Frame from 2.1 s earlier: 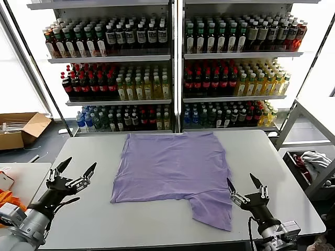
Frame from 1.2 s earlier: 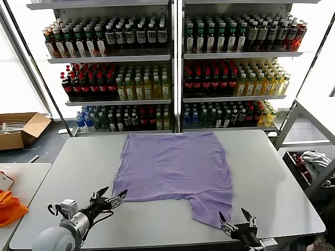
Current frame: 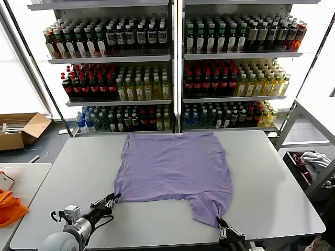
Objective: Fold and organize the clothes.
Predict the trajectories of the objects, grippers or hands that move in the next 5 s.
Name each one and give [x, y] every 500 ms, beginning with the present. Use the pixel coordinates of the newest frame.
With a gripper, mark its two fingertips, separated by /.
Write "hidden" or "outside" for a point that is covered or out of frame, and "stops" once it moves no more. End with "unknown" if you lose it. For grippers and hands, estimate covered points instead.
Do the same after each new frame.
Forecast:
purple T-shirt: [176, 170] [175, 173] [172, 181] [170, 179] [169, 173] [169, 167] [169, 168] [169, 168] [169, 169] [168, 177] [163, 187]
robot's left gripper: [115, 197]/[120, 198] [113, 201]/[114, 201] [104, 204]/[105, 204] [98, 201]/[99, 201] [105, 176]/[106, 176] [111, 166]/[112, 166] [103, 169]/[114, 170] [105, 181]/[121, 181] [108, 185]/[114, 185] [107, 195]/[108, 195] [92, 212]/[95, 212]
robot's right gripper: [219, 219]/[218, 219] [221, 216]/[219, 217] [224, 224]/[222, 225] [222, 206]/[220, 207] [222, 174]/[220, 174] [218, 162]/[215, 163] [230, 167]/[216, 169] [230, 188]/[216, 189] [224, 193]/[220, 193] [223, 197]/[222, 197] [225, 206]/[220, 207]

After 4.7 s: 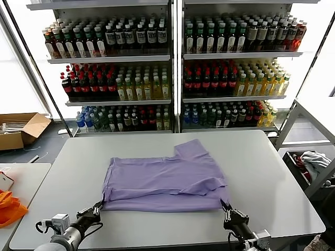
purple T-shirt: [166, 182] [161, 190] [162, 191] [162, 191] [162, 191] [162, 191] [162, 191] [161, 191] [161, 194] [161, 203] [162, 204]
robot's left gripper: [103, 204]/[104, 204] [83, 210]/[91, 210] [69, 192]/[89, 192] [86, 173]/[104, 175] [96, 167]/[112, 168] [103, 168]/[115, 168] [110, 170]/[112, 170] [108, 168]/[109, 168] [103, 169]/[104, 169] [104, 189]/[105, 190] [92, 187]/[101, 190]
robot's right gripper: [223, 204]/[221, 204] [233, 196]/[222, 199] [238, 165]/[219, 170] [220, 150]/[204, 154] [207, 146]/[193, 149] [199, 151]/[190, 154] [191, 152]/[189, 152] [191, 145]/[190, 145] [201, 156]/[200, 156] [205, 184]/[204, 185] [221, 179]/[211, 183]

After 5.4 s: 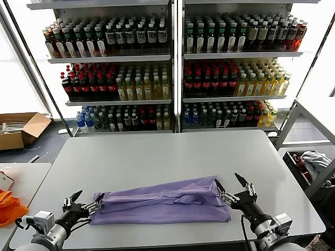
purple T-shirt: [162, 204] [162, 204] [162, 204] [154, 203] [132, 198] [110, 193] [119, 196] [129, 199] [135, 201] stops
robot's left gripper: [82, 191]/[102, 194] [87, 206]/[108, 201] [94, 212]/[113, 207] [100, 211]/[106, 209] [79, 188]/[80, 188] [57, 163]/[59, 163] [114, 174]/[115, 174] [141, 190]/[142, 191] [136, 185]/[148, 187] [101, 174]/[123, 174] [92, 187]/[112, 185]
robot's right gripper: [236, 175]/[216, 181] [239, 179]/[217, 185] [237, 178]/[215, 184] [240, 176]/[218, 181] [247, 178]/[224, 182] [249, 178]/[226, 182] [251, 181]/[228, 184] [245, 185]/[222, 188] [241, 182]/[219, 186] [238, 183]/[216, 187] [238, 185]/[216, 188]

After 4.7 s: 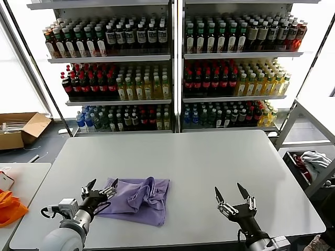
purple T-shirt: [135, 201] [135, 201] [135, 201] [102, 197] [69, 191] [66, 185] [119, 187] [143, 189] [146, 189] [146, 190] [152, 191]
robot's left gripper: [96, 180]/[117, 179] [93, 192]/[113, 189] [107, 195]/[116, 194] [99, 191]/[101, 191] [31, 177]/[33, 176] [50, 167]/[51, 166] [144, 179]/[146, 178] [168, 176]/[178, 174] [128, 156]/[146, 152] [110, 156]/[129, 152] [114, 164]/[133, 160]
robot's right gripper: [237, 185]/[215, 188] [237, 184]/[215, 187] [239, 183]/[218, 186] [245, 180]/[223, 183] [244, 180]/[222, 183] [247, 184]/[226, 187] [251, 185]/[229, 187] [246, 186]/[225, 187] [212, 187]/[194, 188] [185, 192]/[169, 193] [175, 194]/[170, 194]

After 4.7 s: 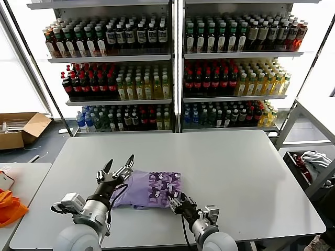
purple T-shirt: [147, 190] [156, 191] [165, 193] [171, 194] stops
robot's left gripper: [112, 160]/[131, 156] [113, 165]/[132, 161] [114, 166]/[133, 162] [107, 164]/[126, 160] [107, 166]/[126, 162] [108, 167]/[127, 163] [106, 167]/[125, 162] [105, 165]/[124, 161] [98, 163]/[118, 159] [91, 162]/[111, 158] [85, 163]/[106, 159]
robot's right gripper: [178, 192]/[167, 193] [178, 193]/[176, 194] [201, 189]/[196, 191] [208, 173]/[192, 177] [193, 183]/[174, 188] [191, 179]/[172, 184] [173, 182]/[154, 188] [179, 170]/[159, 177] [223, 157]/[200, 162] [249, 165]/[225, 167] [259, 168]/[235, 170]

